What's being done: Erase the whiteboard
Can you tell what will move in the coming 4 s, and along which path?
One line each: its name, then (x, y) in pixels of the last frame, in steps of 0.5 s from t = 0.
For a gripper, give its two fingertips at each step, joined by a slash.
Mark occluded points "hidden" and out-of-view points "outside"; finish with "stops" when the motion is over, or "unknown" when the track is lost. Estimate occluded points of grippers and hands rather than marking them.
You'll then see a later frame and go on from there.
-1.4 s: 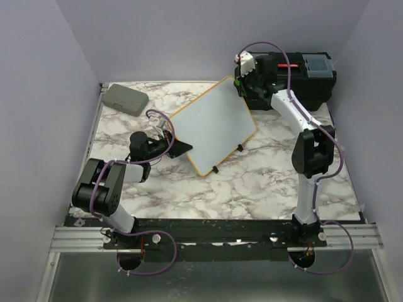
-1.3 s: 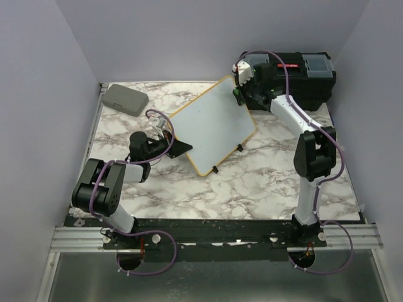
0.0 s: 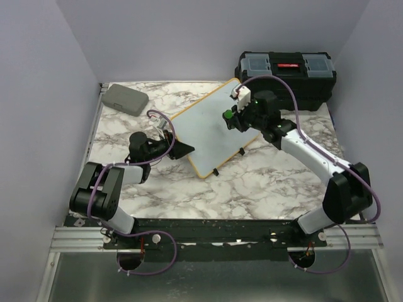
small black and green eraser: (229, 119) (260, 125) (288, 142) (293, 150) (292, 154) (290, 145) stops
robot's left gripper: (193, 147)/(194, 148) (186, 146)/(191, 149) (173, 141)/(181, 147) (151, 139)/(166, 144) (153, 142)/(168, 146) (155, 143)/(168, 147) (156, 145)/(169, 149) (131, 129)/(148, 128) (125, 134)/(144, 134)
robot's right gripper: (230, 120)/(230, 119) (268, 120)/(268, 119) (295, 143)/(295, 143) (292, 152)/(293, 152) (289, 155)/(298, 153) (293, 141)/(309, 138) (288, 150)/(304, 147) (297, 115)/(319, 114) (305, 106)/(329, 107)

